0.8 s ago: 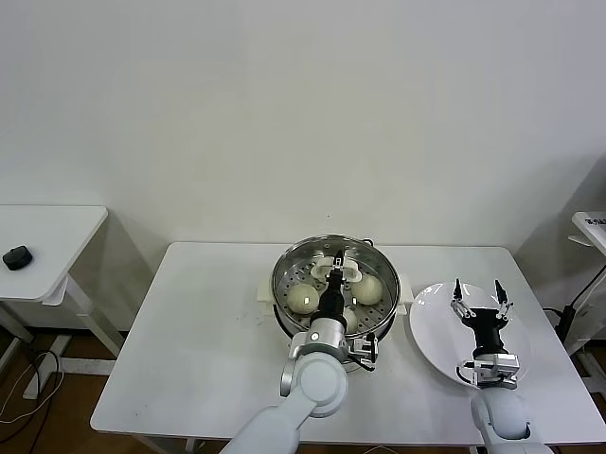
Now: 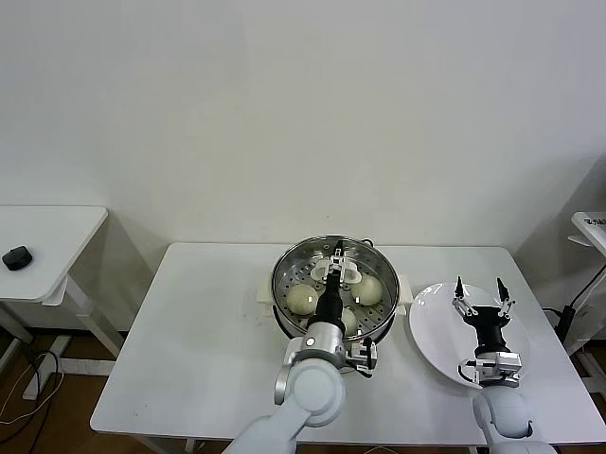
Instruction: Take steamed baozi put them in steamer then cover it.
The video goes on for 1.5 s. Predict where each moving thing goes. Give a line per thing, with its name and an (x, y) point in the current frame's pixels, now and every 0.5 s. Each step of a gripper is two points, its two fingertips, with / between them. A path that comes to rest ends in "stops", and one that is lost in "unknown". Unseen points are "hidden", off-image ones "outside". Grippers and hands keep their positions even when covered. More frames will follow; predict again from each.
robot's left gripper: (341, 244)/(339, 265) (326, 250)/(330, 280) (246, 232)/(274, 258) (197, 254)/(235, 268)

